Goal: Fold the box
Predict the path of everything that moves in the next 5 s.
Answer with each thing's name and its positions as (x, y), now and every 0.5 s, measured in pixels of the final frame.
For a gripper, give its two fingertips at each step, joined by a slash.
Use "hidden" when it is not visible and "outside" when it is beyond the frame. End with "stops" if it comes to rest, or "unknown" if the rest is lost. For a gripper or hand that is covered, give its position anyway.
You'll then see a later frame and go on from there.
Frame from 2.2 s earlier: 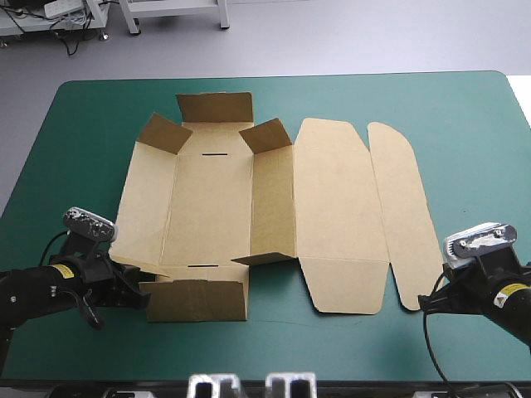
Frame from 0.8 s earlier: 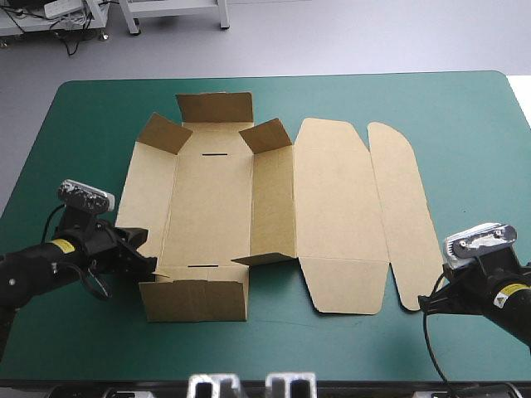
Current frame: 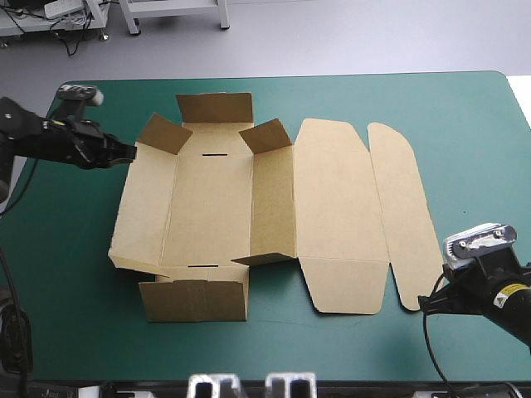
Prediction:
brown cardboard box: (275, 211) (276, 211) (278, 211) (280, 211) (284, 209) (287, 200) (309, 208) (315, 223) (315, 238) (303, 244) (286, 242)
left gripper: (130, 154)/(133, 162) (142, 178)/(141, 185) (154, 202)/(150, 209) (166, 225)/(158, 232) (166, 225)/(161, 230) (168, 205)/(163, 210) (190, 168)/(184, 168) (209, 153)/(204, 149) (226, 143)/(223, 137) (234, 141)/(231, 133) (234, 145)/(232, 136)
right gripper: (447, 290)/(452, 288) (447, 290)/(452, 287) (447, 290)/(452, 287) (447, 289)/(452, 287) (446, 290)/(451, 288) (446, 290)/(451, 287) (444, 283)/(449, 281) (436, 234)/(441, 232) (426, 173)/(431, 170) (409, 122)/(413, 119) (387, 86)/(392, 83)

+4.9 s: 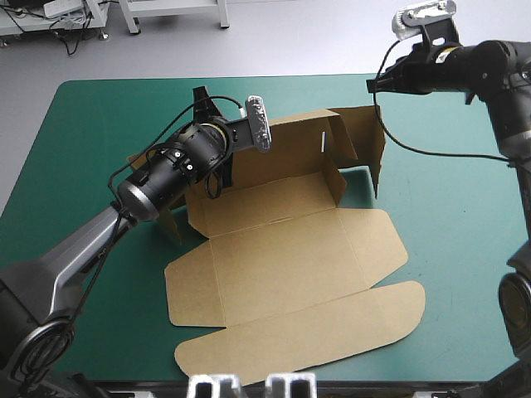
brown cardboard box: (286, 242) (286, 243) (286, 243) (284, 243) (281, 244) (279, 245) (278, 245) (278, 245) (278, 245) (286, 244) (299, 240)
left gripper: (234, 144)/(231, 136) (235, 147)/(232, 138) (236, 144)/(233, 136) (236, 144)/(234, 135) (236, 144)/(234, 136) (236, 144)/(234, 135) (236, 143)/(234, 135) (236, 143)/(234, 135) (239, 143)/(236, 135) (246, 142)/(244, 133) (255, 148)/(250, 130)
right gripper: (388, 86)/(392, 84) (383, 82)/(387, 80) (372, 97)/(376, 94) (366, 116)/(370, 113) (356, 141)/(359, 137) (351, 164)/(352, 159) (346, 175)/(347, 168) (340, 173)/(350, 159) (328, 174)/(352, 150) (319, 169)/(341, 149) (334, 149)/(343, 144)

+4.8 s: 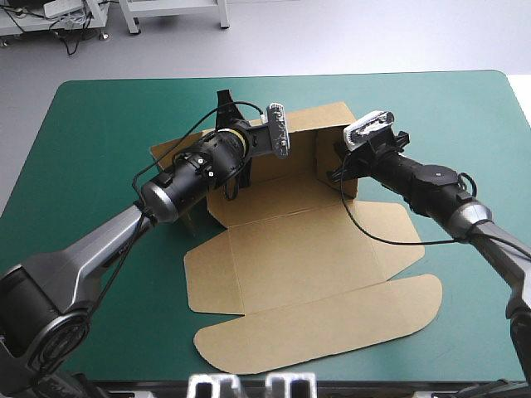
brown cardboard box: (299, 240) (299, 240) (299, 240) (304, 244) (316, 260) (322, 262) (321, 259) (317, 263) (316, 265) (316, 264) (315, 238)
left gripper: (252, 139)/(250, 131) (262, 166)/(251, 127) (249, 170)/(228, 118) (191, 141)/(162, 110) (145, 138)/(114, 120) (118, 135)/(85, 124) (114, 142)/(82, 134) (117, 160)/(86, 152) (118, 168)/(87, 160) (119, 168)/(87, 159) (119, 166)/(96, 159)
right gripper: (334, 149)/(343, 144) (336, 148)/(344, 143) (338, 147)/(346, 142) (343, 148)/(352, 144) (353, 155)/(362, 152) (361, 155)/(371, 152) (365, 154)/(375, 151) (366, 159)/(377, 156) (361, 153)/(389, 146) (365, 181)/(394, 174) (370, 174)/(388, 170)

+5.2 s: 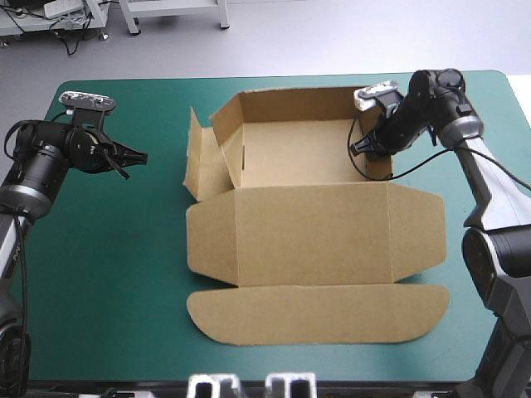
brown cardboard box: (314, 219) (319, 196) (325, 173) (325, 161) (322, 158) (322, 155) (322, 156) (323, 157) (324, 158) (323, 158) (321, 162)
left gripper: (118, 164)/(102, 159) (144, 148)/(133, 142) (170, 131)/(164, 125) (192, 122)/(189, 115) (210, 118)/(209, 111) (223, 114)/(223, 106) (220, 93)/(218, 86) (163, 77)/(164, 70) (93, 91)/(91, 85) (66, 127)/(61, 122) (132, 139)/(128, 134)
right gripper: (372, 159)/(384, 156) (384, 132)/(396, 129) (396, 106)/(409, 102) (398, 94)/(411, 91) (393, 93)/(404, 89) (391, 92)/(402, 89) (392, 92)/(403, 89) (392, 93)/(404, 90) stops

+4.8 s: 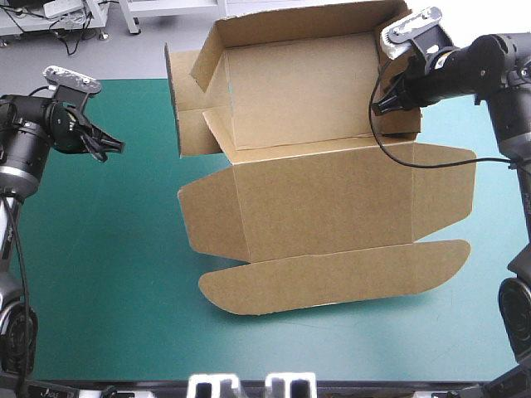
brown cardboard box: (321, 159) (320, 166) (321, 160) (320, 156) (319, 155) (318, 153) (304, 148) (296, 147) (304, 189) (303, 232) (311, 250)
left gripper: (102, 145)/(97, 141) (180, 128)/(177, 122) (211, 105)/(210, 98) (229, 92)/(224, 88) (240, 88)/(226, 90) (251, 84)/(227, 92) (233, 86)/(215, 88) (223, 86)/(207, 85) (233, 121)/(220, 118) (241, 153)/(230, 150) (249, 169)/(238, 167)
right gripper: (391, 95)/(402, 91) (389, 99)/(401, 96) (390, 95)/(402, 92) (390, 93)/(402, 90) (389, 93)/(401, 89) (388, 92)/(400, 89) (383, 90)/(394, 87) (379, 90)/(391, 87) (373, 121)/(384, 119) (366, 164)/(377, 161) (371, 180)/(382, 178)

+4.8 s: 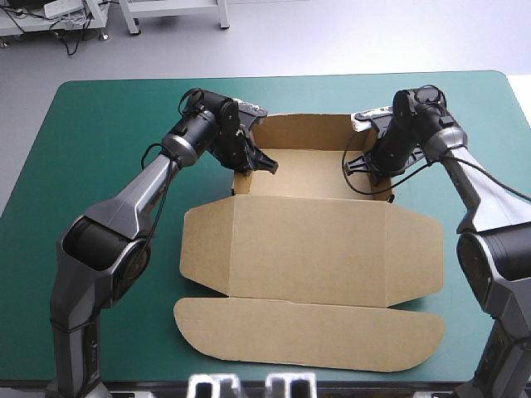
brown cardboard box: (311, 248) (311, 253) (315, 255) (321, 260) (325, 265) (325, 265) (325, 265) (326, 266) (385, 238) (461, 210) (473, 209)
left gripper: (250, 167)/(238, 164) (249, 175)/(237, 172) (254, 178)/(226, 171) (236, 146)/(206, 135) (215, 129)/(183, 116) (177, 183)/(147, 168) (145, 229)/(116, 213) stops
right gripper: (373, 178)/(383, 176) (368, 184)/(380, 182) (361, 187)/(388, 181) (363, 159)/(395, 150) (363, 139)/(399, 128) (354, 150)/(387, 140) (344, 164)/(374, 154) (352, 168)/(362, 164) (399, 139)/(409, 135) (524, 136)/(527, 136) outside

